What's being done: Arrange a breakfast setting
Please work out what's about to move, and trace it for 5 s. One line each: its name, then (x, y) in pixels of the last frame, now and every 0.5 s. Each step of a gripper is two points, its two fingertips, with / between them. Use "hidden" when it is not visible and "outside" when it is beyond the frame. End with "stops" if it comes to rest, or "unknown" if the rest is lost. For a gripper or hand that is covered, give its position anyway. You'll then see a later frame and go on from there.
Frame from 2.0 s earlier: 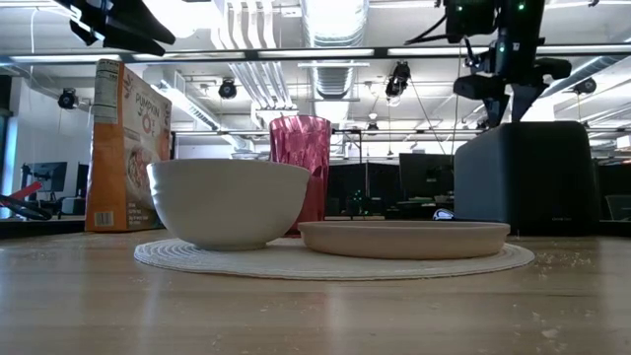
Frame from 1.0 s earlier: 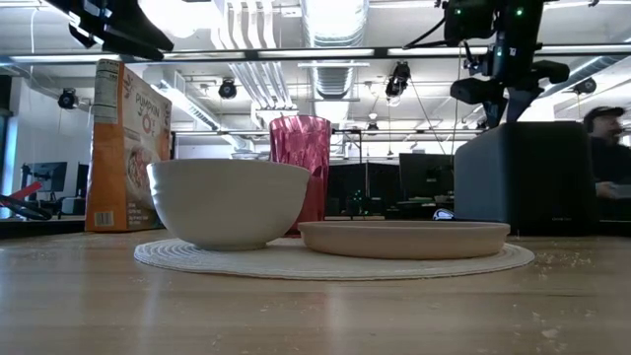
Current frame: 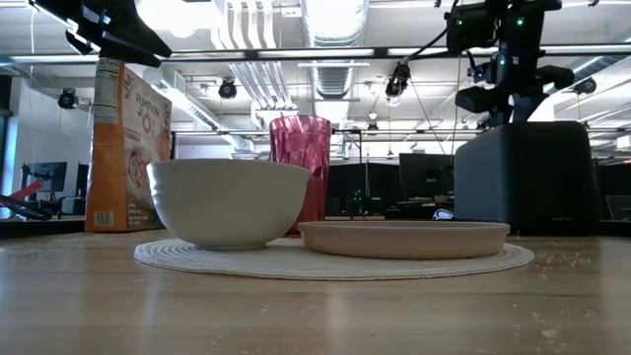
bagel slice: hidden hidden hidden hidden hidden (499, 138) (496, 109) (476, 92) (445, 99) (414, 106) (412, 136)
robot's left gripper: (160, 62)/(170, 54) (160, 62)/(170, 53) (160, 61)/(170, 53) (160, 60)/(170, 53) (160, 60)/(170, 53) (160, 60)/(170, 53) (160, 60)/(170, 53) (158, 59)/(171, 52) (158, 58)/(171, 52) (156, 52)/(170, 48) (155, 50)/(169, 48)
robot's right gripper: (498, 133)/(511, 130) (492, 129)/(504, 126) (487, 129)/(499, 127) (491, 134)/(500, 132) (493, 134)/(497, 134) (486, 118)/(489, 118) (489, 87)/(493, 87) (468, 77)/(471, 78) (426, 77)/(429, 80) (409, 88)/(411, 92) (409, 94)/(410, 99)

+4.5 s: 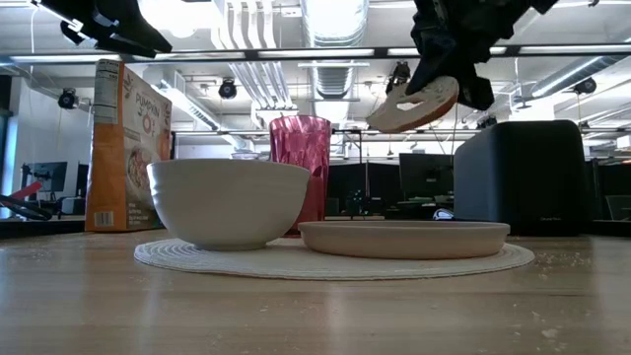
bagel slice: (414, 106) (412, 136) (409, 167) (407, 197) (408, 199) (408, 201) (410, 205) (418, 217) (424, 226) stops
robot's right gripper: (409, 88)/(411, 92) (409, 94)/(410, 99) (400, 150)/(402, 154) (399, 173)/(402, 177) (398, 170)/(402, 177) (396, 170)/(400, 177) (393, 173)/(404, 188) (426, 200)/(437, 211) (416, 115)/(427, 130) (494, 57)/(515, 74) outside

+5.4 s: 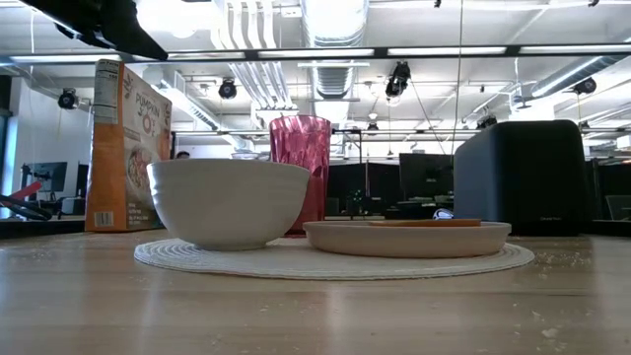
robot's left gripper: (150, 51)/(166, 55) (150, 50)/(166, 52) (150, 48)/(168, 46) (153, 43)/(171, 40) (157, 46)/(175, 43) (159, 47)/(177, 45) (159, 47)/(177, 45) (160, 47)/(177, 44) (160, 47)/(177, 45) (162, 49)/(178, 46) (164, 51)/(180, 48)

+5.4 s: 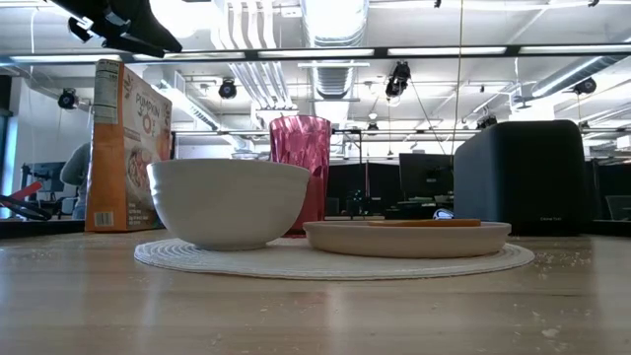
dark red fruit: hidden hidden hidden hidden hidden hidden hidden (461, 64) (405, 135) (371, 173) (369, 185)
robot's left gripper: (165, 52)/(180, 48) (165, 52)/(180, 48) (165, 52)/(180, 48) (165, 52)/(180, 48) (165, 52)/(180, 48) (165, 52)/(180, 48) (165, 54)/(180, 50) (164, 53)/(179, 48) (165, 46)/(180, 37) (164, 43)/(179, 33) (163, 42)/(177, 32)
robot's right gripper: outside outside outside outside outside outside outside (468, 64)/(477, 69) (400, 126)/(412, 126) (377, 187)/(389, 183) (374, 190)/(386, 186)

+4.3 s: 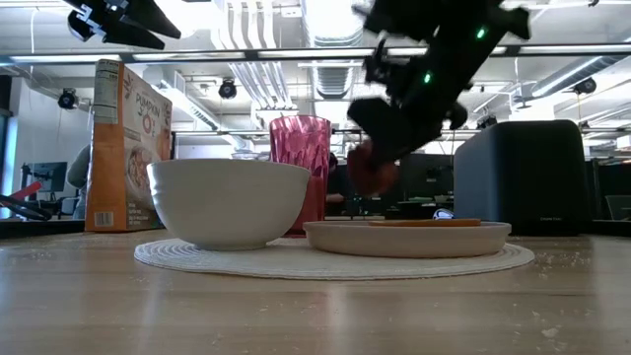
dark red fruit: (372, 169) (370, 180) (368, 192) (362, 201) (354, 210) stops
robot's left gripper: (165, 44)/(180, 34) (163, 42)/(177, 32) (163, 42)/(177, 32) (163, 42)/(177, 32) (163, 42)/(177, 32) (163, 40)/(178, 30) (167, 28)/(182, 16) (164, 23)/(178, 11) (161, 22)/(174, 11) stops
robot's right gripper: (377, 162)/(389, 159) (375, 191)/(387, 187) (372, 189)/(383, 185) (371, 189)/(383, 185) (369, 193)/(385, 188) (377, 159)/(393, 157) (358, 68)/(374, 80) (317, 62)/(331, 81) (295, 82)/(309, 98) (281, 96)/(296, 109) (272, 109)/(288, 120)

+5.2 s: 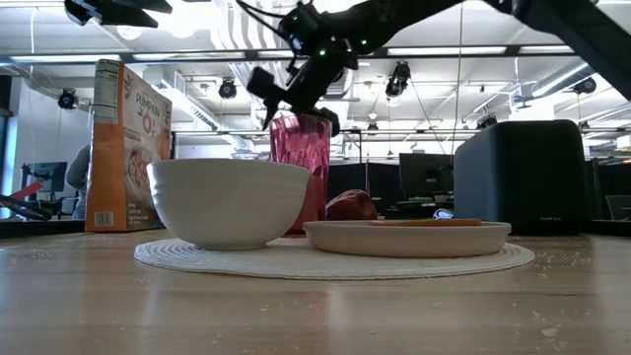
metal spoon: hidden hidden hidden hidden hidden (248, 148) (242, 107) (219, 66) (183, 31) (173, 26) (160, 18)
robot's left gripper: (159, 22)/(172, 11) (156, 23)/(168, 13) (155, 24)/(167, 13) (154, 24)/(167, 13) (154, 24)/(166, 13) (152, 23)/(164, 13) (160, 19)/(165, 15) (179, 12)/(187, 10) (179, 14)/(196, 18) (180, 14)/(190, 17) (183, 15)/(187, 16)
robot's right gripper: (269, 120)/(285, 129) (267, 131)/(280, 137) (274, 134)/(279, 136) (274, 132)/(275, 132) (273, 128)/(273, 128) (272, 103)/(273, 103) (275, 70)/(275, 70) (249, 9)/(249, 9) outside outside outside

